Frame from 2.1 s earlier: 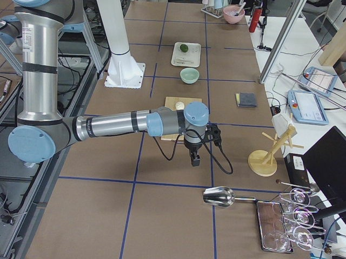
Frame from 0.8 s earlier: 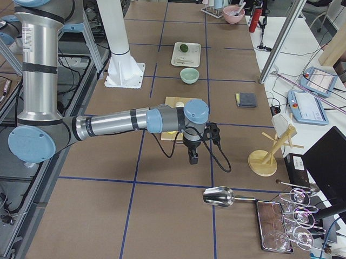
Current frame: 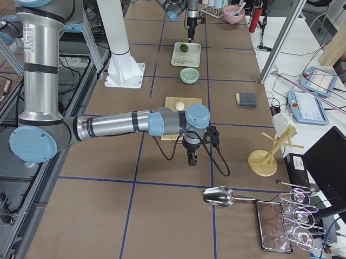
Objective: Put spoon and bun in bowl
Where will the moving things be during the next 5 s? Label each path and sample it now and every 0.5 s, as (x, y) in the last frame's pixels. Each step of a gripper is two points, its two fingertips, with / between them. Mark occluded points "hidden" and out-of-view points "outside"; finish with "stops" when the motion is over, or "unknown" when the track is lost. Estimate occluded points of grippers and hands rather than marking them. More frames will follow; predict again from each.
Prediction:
white spoon: (184, 61) (184, 61) (184, 61) (184, 61) (184, 61) (184, 61) (186, 61) (189, 61) (193, 64) (194, 69) (195, 74)
robot's left gripper: (191, 41)/(189, 44) (186, 53)/(184, 59) (186, 55)/(184, 61) (186, 56)/(184, 62) (186, 58)/(184, 63) (186, 59)/(184, 64) (186, 61)/(185, 63) (188, 60)/(188, 61) (192, 66)/(192, 67) (193, 73)/(192, 74) (194, 65)/(193, 69)
robot's right gripper: (187, 145)/(190, 163) (187, 144)/(190, 161) (187, 146)/(190, 164) (187, 147)/(190, 164) (187, 148)/(189, 166) (186, 148)/(189, 165) (186, 149)/(188, 166) (187, 148)/(189, 166) (188, 140)/(192, 158) (185, 135)/(188, 152) (185, 116)/(186, 131)

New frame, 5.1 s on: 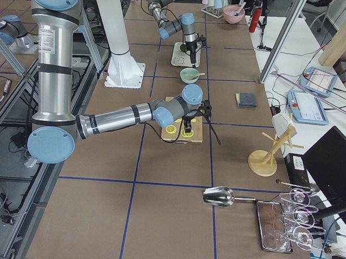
round white bun: hidden (180, 106) (180, 106) (180, 106) (182, 100) (186, 87) (190, 73) (189, 74) (188, 77) stops
robot's left gripper: (195, 61)/(194, 66) (196, 53)/(194, 58) (196, 52)/(194, 57) (196, 52)/(194, 57) (196, 52)/(194, 57) (195, 50)/(194, 56) (195, 44)/(194, 49) (195, 43)/(194, 48) (196, 42)/(194, 48) (199, 34)/(197, 39) (206, 13)/(201, 18)
robot's right gripper: (185, 110)/(186, 125) (181, 103)/(180, 115) (179, 101)/(178, 111) (179, 101)/(178, 110) (180, 104)/(180, 108) (189, 83)/(189, 85) (189, 71)/(189, 72) (189, 69)/(188, 76) (195, 75)/(192, 84) (202, 93)/(200, 104) (210, 118)/(211, 132)

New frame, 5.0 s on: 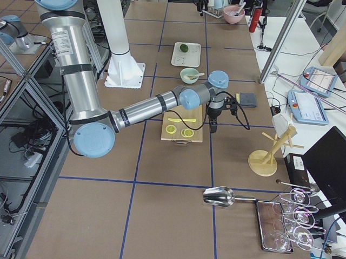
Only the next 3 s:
robot's left gripper: (206, 13)/(201, 18) outside/(201, 1) outside outside outside outside outside
robot's right gripper: (210, 118)/(211, 132) (203, 134)/(206, 150) (196, 138)/(197, 154) (188, 132)/(187, 149) (187, 133)/(188, 150) (187, 137)/(188, 154) (188, 138)/(188, 155)

